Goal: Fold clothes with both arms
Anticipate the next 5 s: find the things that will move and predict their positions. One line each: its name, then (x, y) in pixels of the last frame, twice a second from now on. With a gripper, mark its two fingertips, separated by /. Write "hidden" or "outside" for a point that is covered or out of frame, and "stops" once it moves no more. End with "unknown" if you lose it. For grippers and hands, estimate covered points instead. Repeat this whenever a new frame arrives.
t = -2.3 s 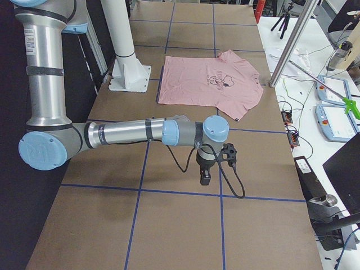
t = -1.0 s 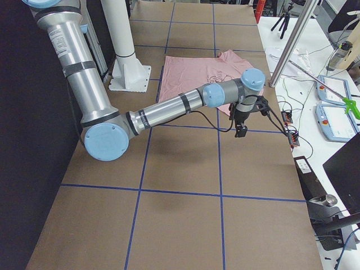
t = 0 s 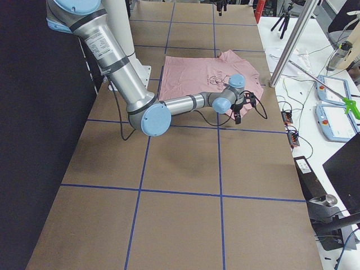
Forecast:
robot's left gripper: (225, 13)/(220, 17) (225, 13)/(220, 17) (225, 13)/(220, 17) (224, 13)/(220, 17) (224, 13)/(220, 17) (224, 13)/(219, 17) (224, 13)/(219, 17) (225, 13)/(220, 17) (226, 14)/(221, 18) (227, 27)/(226, 31) (230, 41)/(231, 47)
robot's right gripper: (234, 112)/(237, 124) (234, 113)/(237, 124) (234, 114)/(237, 124) (235, 115)/(237, 122) (236, 118)/(236, 118) (237, 105)/(237, 105) (233, 89)/(233, 89) (234, 85)/(234, 85) (231, 79)/(233, 86) (224, 74)/(224, 83) (221, 78)/(220, 88)

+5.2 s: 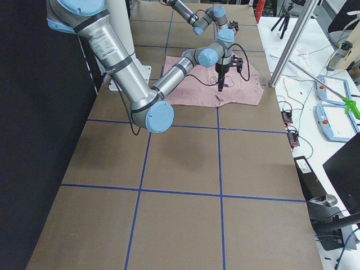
robot's left gripper: (230, 45)/(231, 51) (228, 49)/(229, 54) (228, 51)/(229, 54) (229, 53)/(229, 53) (231, 51)/(231, 52) (233, 64)/(233, 64) (233, 67)/(234, 67) (231, 62)/(233, 66) (216, 50)/(217, 54) (202, 37)/(202, 41) (200, 36)/(200, 40)
robot's right gripper: (220, 80)/(220, 91) (220, 82)/(220, 93) (220, 83)/(220, 93) (220, 83)/(219, 94) (219, 84)/(219, 94) (218, 85)/(218, 95) (217, 86)/(217, 96) (216, 87)/(216, 98) (199, 87)/(197, 98) (174, 86)/(171, 96) (164, 93)/(160, 103)

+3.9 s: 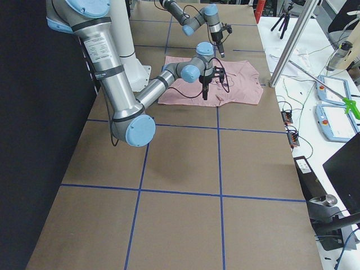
robot's left gripper: (220, 54)/(222, 58) (204, 39)/(204, 43) (200, 36)/(200, 40) (200, 36)/(200, 40) (200, 36)/(200, 40) (200, 37)/(200, 40) (200, 37)/(200, 41) (197, 39)/(197, 42) (175, 48)/(178, 53) (167, 52)/(171, 57) (167, 53)/(170, 59)
robot's right gripper: (206, 88)/(205, 99) (181, 84)/(178, 95) (165, 91)/(161, 101) (162, 97)/(158, 107) (161, 98)/(157, 107) (159, 102)/(158, 105) (159, 103)/(159, 103) (160, 101)/(160, 101) (160, 100)/(160, 100) (161, 99)/(161, 99) (161, 97)/(161, 97)

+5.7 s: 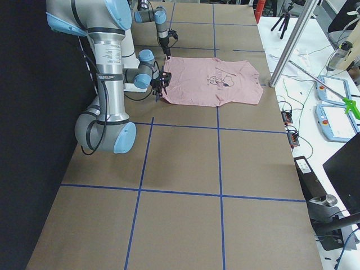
pink t-shirt: (210, 82) (210, 82) (210, 82) (209, 81) (207, 80) (204, 80) (200, 81) (200, 81) (206, 80) (210, 80) (211, 80)
robot's left gripper: (165, 54)/(168, 60) (165, 56)/(168, 60) (166, 58)/(167, 60) (167, 59)/(167, 59) (164, 52)/(164, 52) (152, 41)/(152, 41) (153, 39)/(153, 39) (178, 39)/(178, 39) (203, 46)/(203, 46) (217, 51)/(217, 51) (220, 51)/(220, 51)
robot's right gripper: (161, 96)/(161, 96) (161, 96)/(161, 96) (161, 96)/(161, 96) (162, 95)/(162, 95) (158, 92)/(158, 92) (143, 87)/(143, 87) (150, 85)/(150, 85) (184, 87)/(184, 87) (221, 86)/(221, 86) (234, 95)/(234, 95) (237, 98)/(237, 98)

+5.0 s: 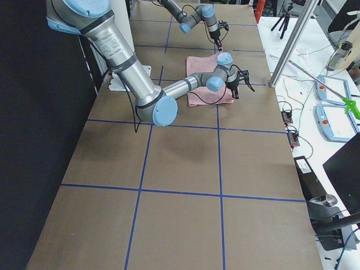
pink t-shirt: (211, 80) (211, 81) (211, 81) (211, 81) (211, 81) (211, 81) (211, 81) (211, 81) (208, 83) (203, 86) (195, 91)
robot's left gripper: (220, 51)/(220, 51) (221, 52)/(221, 52) (220, 50)/(222, 54) (218, 47)/(221, 52) (214, 47)/(218, 51) (212, 49)/(215, 53) stops
robot's right gripper: (237, 98)/(237, 98) (236, 95)/(236, 95) (234, 93)/(234, 96) (224, 86)/(224, 96) (199, 88)/(197, 98) (191, 97)/(189, 106) (192, 100)/(190, 109) (192, 101)/(191, 106) (191, 103)/(191, 103) (188, 101)/(187, 101) (161, 107)/(161, 108)

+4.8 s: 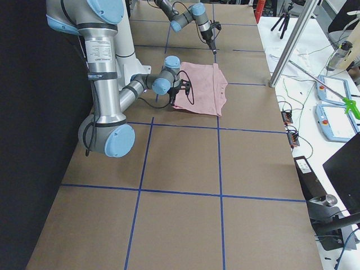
pink t-shirt: (200, 88) (184, 95) (174, 99) (174, 99) (174, 99) (174, 99) (174, 99) (174, 99) (174, 99) (182, 94) (190, 90)
robot's left gripper: (211, 50)/(215, 55) (209, 52)/(212, 56) (205, 54)/(208, 58) (185, 60)/(189, 65) (173, 65)/(178, 71) (174, 67)/(178, 73) (174, 67)/(179, 73) (175, 69)/(178, 72) (176, 71)/(176, 71) (183, 67)/(183, 67) (198, 63)/(198, 63)
robot's right gripper: (173, 105)/(173, 105) (141, 108)/(140, 108) (139, 99)/(137, 104) (163, 82)/(158, 95) (174, 74)/(170, 87) (175, 73)/(172, 87) (176, 73)/(172, 87) stops

